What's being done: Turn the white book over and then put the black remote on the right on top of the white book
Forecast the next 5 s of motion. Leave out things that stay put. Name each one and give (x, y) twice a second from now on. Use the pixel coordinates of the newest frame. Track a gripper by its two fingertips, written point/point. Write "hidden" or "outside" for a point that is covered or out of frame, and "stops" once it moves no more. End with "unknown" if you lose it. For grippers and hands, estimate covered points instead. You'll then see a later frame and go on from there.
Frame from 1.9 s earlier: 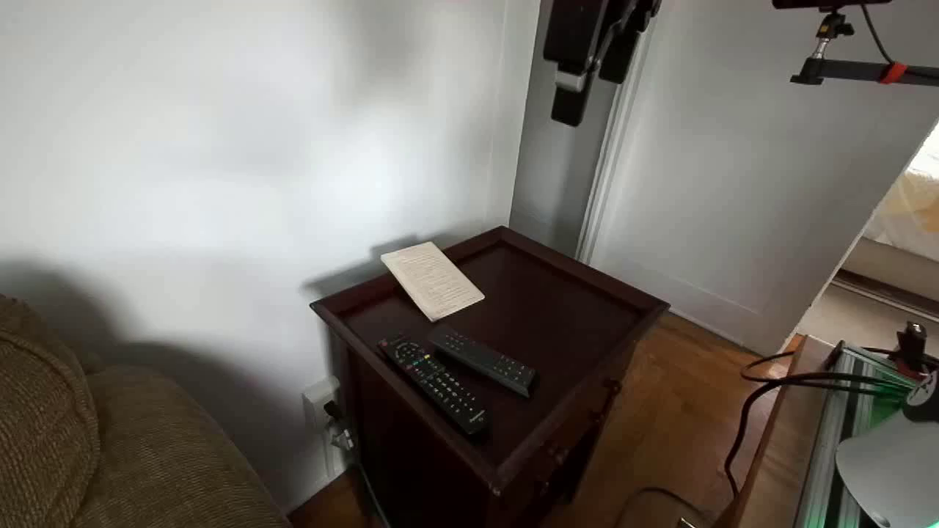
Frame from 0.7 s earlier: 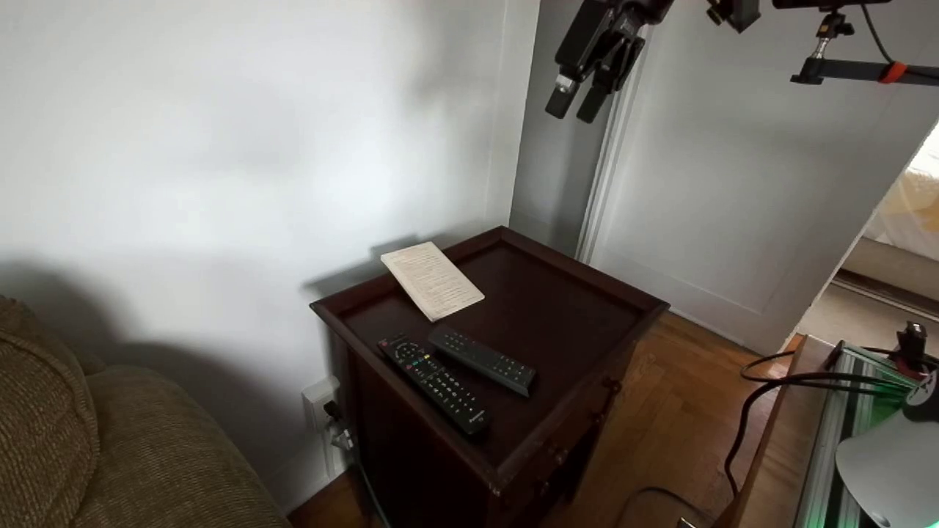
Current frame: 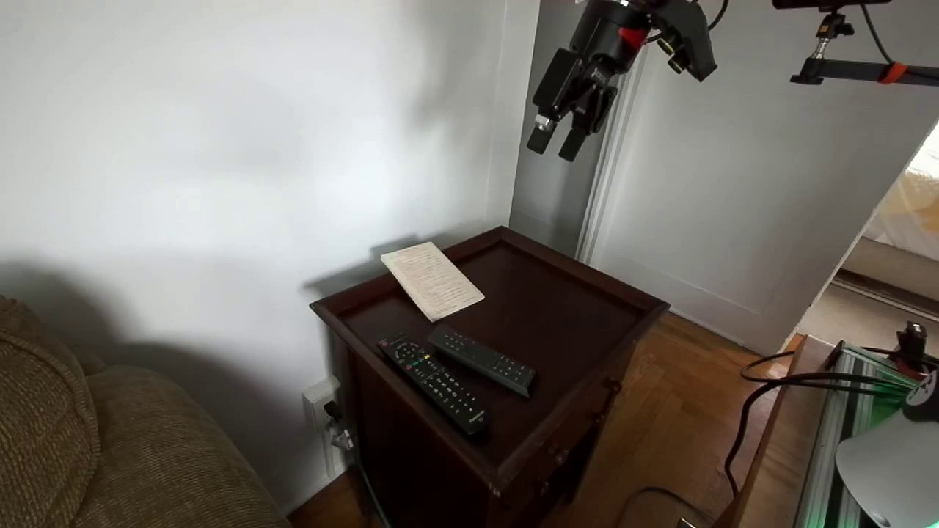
gripper: (564, 158)/(537, 150) (560, 186)/(525, 172) (522, 218)/(487, 209) (500, 236)/(466, 228) (495, 235)/(463, 226) (492, 250)/(463, 242) (482, 265)/(456, 260) (468, 267)/(444, 263) (452, 273)/(435, 270) (440, 273)/(434, 272) (437, 267)/(435, 266)

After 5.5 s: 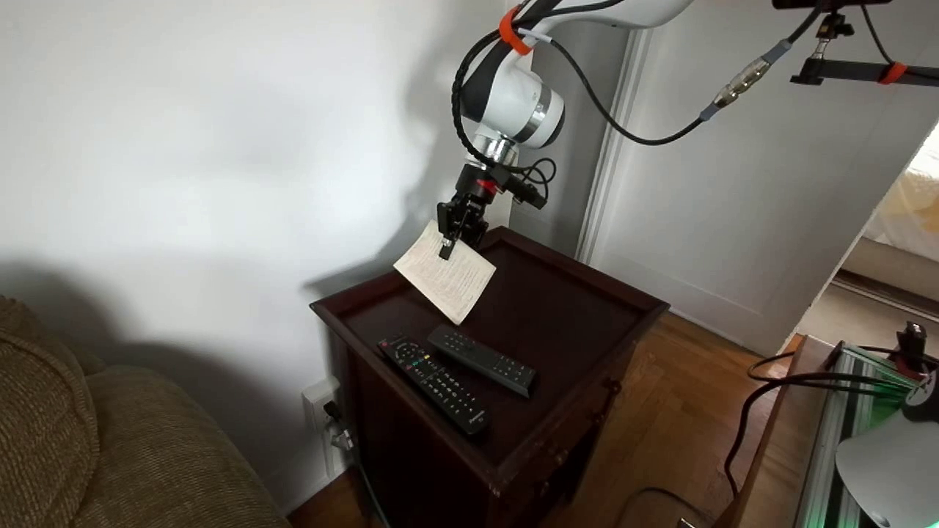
white book: (445, 273) (473, 263) (501, 267) (518, 272) (516, 279) (513, 286) stops
gripper: (449, 259)/(446, 259) (472, 246)/(467, 246) (506, 242)/(502, 244) (510, 260)/(507, 263) (497, 276)/(493, 279) (484, 278)/(471, 288) (463, 275)/(434, 288) (468, 305)/(441, 316) (492, 320)/(466, 331) (495, 325)/(470, 336) (492, 345)/(466, 366)

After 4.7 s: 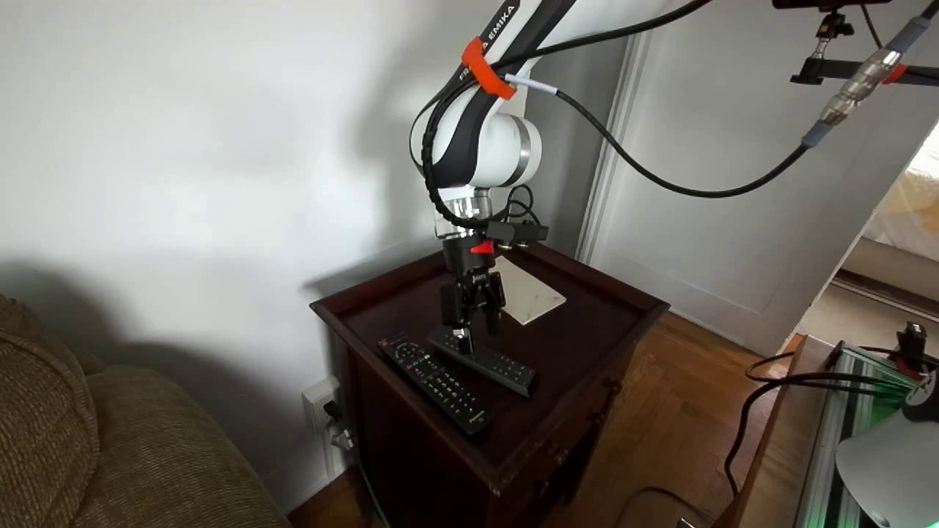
smaller black remote: (483, 361) (483, 361) (483, 361) (483, 361) (483, 360) (485, 352) (487, 330) (507, 296) (518, 281) stops
gripper: (494, 335)/(469, 349) (491, 344)/(466, 366) (495, 339)/(472, 362) (493, 340)/(471, 363) (492, 346)/(474, 366) (490, 351)/(477, 365) (488, 329)/(475, 342) (512, 286)/(498, 295) (524, 272)/(509, 278) (526, 264)/(511, 269) (520, 266)/(505, 272)

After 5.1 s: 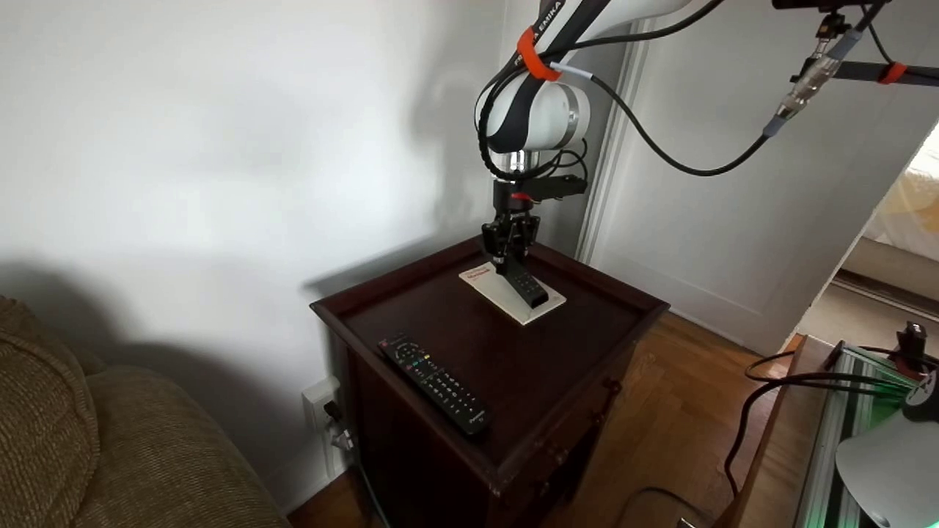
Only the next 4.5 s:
gripper: (518, 268)/(503, 273) (517, 272)/(502, 278) (516, 273)/(501, 278) (517, 275)/(501, 280) (518, 280)/(502, 285) (518, 280)/(502, 286) (522, 263)/(493, 273) (522, 239)/(491, 253) (537, 211)/(503, 224) (552, 193)/(516, 205)

